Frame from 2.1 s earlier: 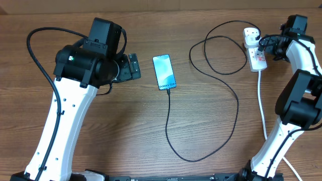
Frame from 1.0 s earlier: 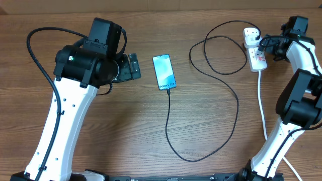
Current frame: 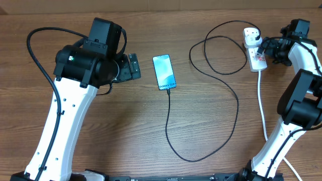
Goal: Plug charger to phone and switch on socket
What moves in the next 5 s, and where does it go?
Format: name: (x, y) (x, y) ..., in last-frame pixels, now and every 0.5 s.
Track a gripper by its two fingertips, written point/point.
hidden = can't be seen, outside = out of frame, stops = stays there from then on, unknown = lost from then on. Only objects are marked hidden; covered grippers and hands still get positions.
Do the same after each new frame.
robot's right gripper: (260, 49)/(280, 57) (259, 49)/(278, 59) (271, 42)/(288, 54) (264, 45)/(281, 57) (263, 46)/(280, 59) (262, 47)/(279, 59) (262, 47)/(279, 60) (261, 48)/(278, 60) (260, 49)/(277, 61) (261, 51)/(278, 64) (289, 30)/(308, 48)

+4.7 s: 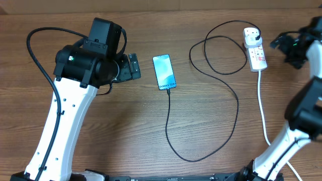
robot's right gripper: (273, 44)/(290, 59) (285, 37)/(304, 56) (263, 63)/(287, 77) (245, 104)/(270, 117) (246, 103)/(270, 116) (243, 94)/(268, 103) (222, 104)/(248, 96) (222, 106)/(247, 98) (222, 105)/(247, 97) (223, 103)/(249, 95) (220, 106)/(246, 99)

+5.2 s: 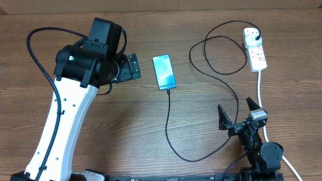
robot's left gripper: (106, 77)/(135, 70) (106, 77)/(135, 70) (106, 77)/(135, 70) (106, 77)/(135, 70) (97, 84)/(127, 78) (99, 92)/(126, 85) (104, 97)/(129, 92) (102, 106)/(126, 103) (101, 108)/(125, 106) (95, 109)/(119, 109) (93, 106)/(117, 106)
robot's right gripper: (221, 105)/(247, 99) (226, 103)/(253, 99) stops

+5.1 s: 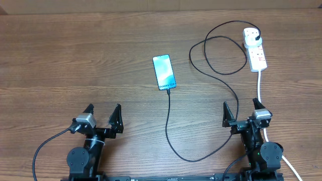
robot's left gripper: (93, 105)/(117, 105) (88, 107)/(113, 105) (85, 106)/(112, 106) (77, 108)/(105, 105) stops

